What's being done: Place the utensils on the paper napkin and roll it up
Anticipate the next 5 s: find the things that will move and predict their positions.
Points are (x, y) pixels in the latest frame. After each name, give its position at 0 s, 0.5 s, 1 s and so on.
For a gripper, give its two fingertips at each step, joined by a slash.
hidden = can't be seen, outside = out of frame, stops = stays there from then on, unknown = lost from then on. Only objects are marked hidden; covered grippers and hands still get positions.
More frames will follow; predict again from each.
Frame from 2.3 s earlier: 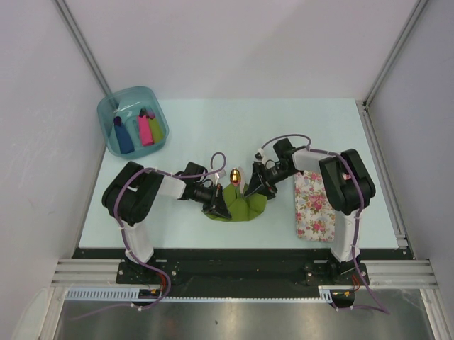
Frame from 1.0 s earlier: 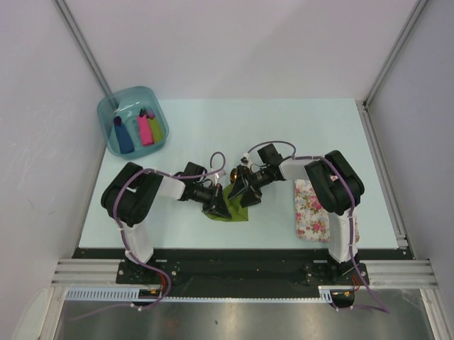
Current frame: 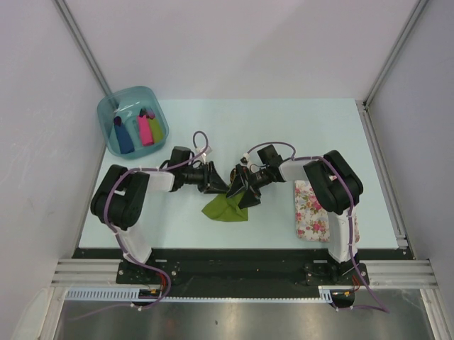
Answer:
robot's left gripper: (227, 191)/(230, 190) (235, 198)/(237, 197) (231, 204)/(231, 204) (227, 206)/(227, 206) (222, 203)/(225, 202) (217, 204)/(223, 201) (223, 204)/(225, 203) (228, 204)/(229, 204) (225, 212)/(225, 212) stops
robot's right gripper: (227, 198)/(237, 208) (227, 198)/(237, 208) (226, 200)/(236, 208) (228, 201)/(238, 208) (230, 209)/(233, 211) (229, 211)/(233, 212) (230, 211)/(230, 211) (230, 212)/(230, 212) (230, 204)/(231, 204) (232, 196)/(233, 196) (233, 201)/(234, 201)

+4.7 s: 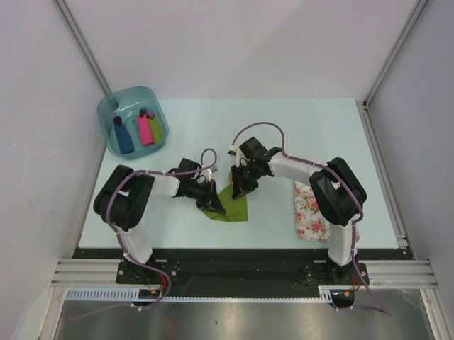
robot's left gripper: (225, 212)/(225, 212) (225, 212)/(225, 212) (223, 203)/(225, 203) (235, 204)/(236, 205) (235, 210)/(235, 210) stops

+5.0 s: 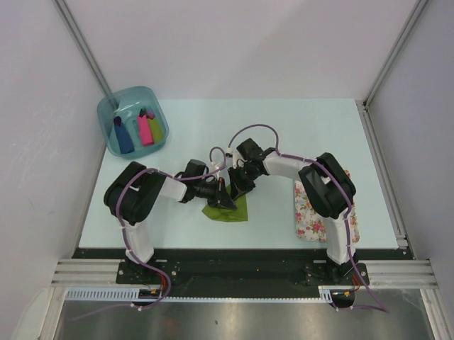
robot's left gripper: (236, 208)/(236, 208) (236, 208)/(236, 208) (236, 208)/(236, 208) (234, 206)/(234, 206) (235, 208)/(235, 208) (235, 208)/(235, 208) (235, 208)/(235, 208) (220, 202)/(226, 201) (208, 208)/(215, 205) (228, 208)/(233, 205) (217, 207)/(222, 205)
robot's right gripper: (232, 199)/(234, 198) (231, 189)/(233, 189) (232, 200)/(233, 199) (233, 200)/(233, 199) (232, 199)/(233, 199) (232, 197)/(233, 196) (233, 202)/(234, 202) stops

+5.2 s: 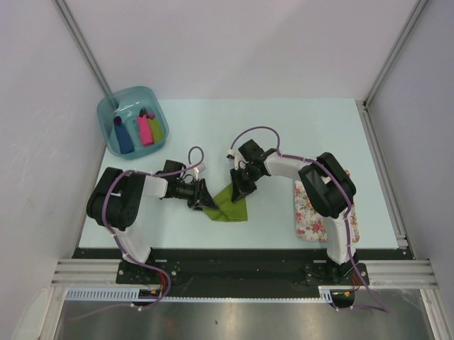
green paper napkin: (230, 206) (232, 205) (235, 204) (238, 203) (238, 203) (238, 203) (240, 203) (242, 203) stops
robot's left gripper: (216, 210)/(219, 208) (227, 208)/(227, 208) (240, 212)/(240, 212) (240, 212)/(240, 212) (240, 212)/(240, 212) (240, 212)/(240, 212) (245, 211)/(245, 211) (250, 206)/(250, 206) (250, 208)/(253, 207) stops
robot's right gripper: (233, 202)/(233, 202) (233, 202)/(233, 202) (233, 202)/(233, 202) (235, 197)/(237, 196) (240, 191)/(241, 191) (239, 194)/(239, 194) (239, 195)/(239, 195) (239, 196)/(239, 196) (239, 195)/(240, 195) (248, 181)/(258, 185) (250, 202)/(258, 204)

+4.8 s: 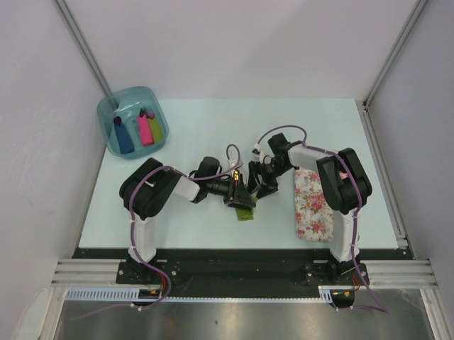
green paper napkin: (244, 203) (245, 203) (245, 203) (246, 203) (247, 204) (247, 204) (247, 204) (247, 204) (245, 203) (244, 198) (244, 185)
gold spoon: (240, 193) (240, 193) (240, 193) (240, 193) (241, 193) (242, 193) (242, 193) (242, 193) (241, 192) (240, 189) (238, 175)
shiny table knife: (244, 192) (245, 192) (245, 192) (245, 192) (244, 192) (244, 192) (244, 192) (244, 192) (242, 191) (241, 188) (239, 173)
robot's left gripper: (250, 208)/(256, 206) (250, 208)/(255, 206) (249, 202)/(254, 200) (247, 213)/(250, 212) (248, 215)/(248, 215) (247, 216)/(247, 216) (246, 215)/(246, 215) (245, 214)/(245, 214) (226, 186)/(233, 185) (188, 156)/(203, 158) (177, 148)/(194, 154)
robot's right gripper: (246, 195)/(257, 198) (260, 208)/(261, 208) (261, 211)/(261, 211) (262, 210)/(262, 210) (263, 208)/(263, 208) (254, 192)/(262, 192) (243, 193)/(250, 194) (245, 196)/(245, 196) (245, 195)/(245, 195) (243, 188)/(243, 188) (242, 178)/(242, 178)

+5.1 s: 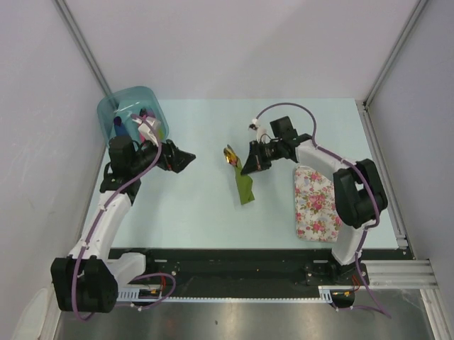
green paper napkin: (244, 183) (236, 160) (228, 182) (227, 202) (226, 198) (226, 194) (224, 190) (221, 182) (216, 175) stops
gold spoon: (238, 173) (228, 149) (215, 170) (213, 193) (212, 190) (214, 187) (212, 184) (207, 176) (203, 167) stops
shiny table knife: (239, 171) (229, 145) (217, 166) (214, 188) (214, 186) (214, 182) (212, 177) (207, 169) (203, 162) (203, 162) (207, 160)
robot's left gripper: (179, 149)/(195, 155) (192, 161)/(200, 174) (212, 173)/(211, 195) (223, 179)/(218, 202) (224, 185)/(221, 197) (224, 183)/(222, 193) (224, 184)/(223, 184) (217, 173)/(217, 173) (213, 168)/(213, 168) (215, 170)/(215, 170) (219, 169)/(219, 169)
robot's right gripper: (241, 174)/(241, 174) (232, 151)/(232, 151) (223, 174)/(223, 174) (221, 194)/(221, 194) (221, 189)/(221, 189) (223, 186)/(223, 186) (222, 182)/(222, 182) (226, 180)/(233, 155) (237, 182)/(237, 179) (233, 177)/(233, 177) (226, 181)/(226, 181)

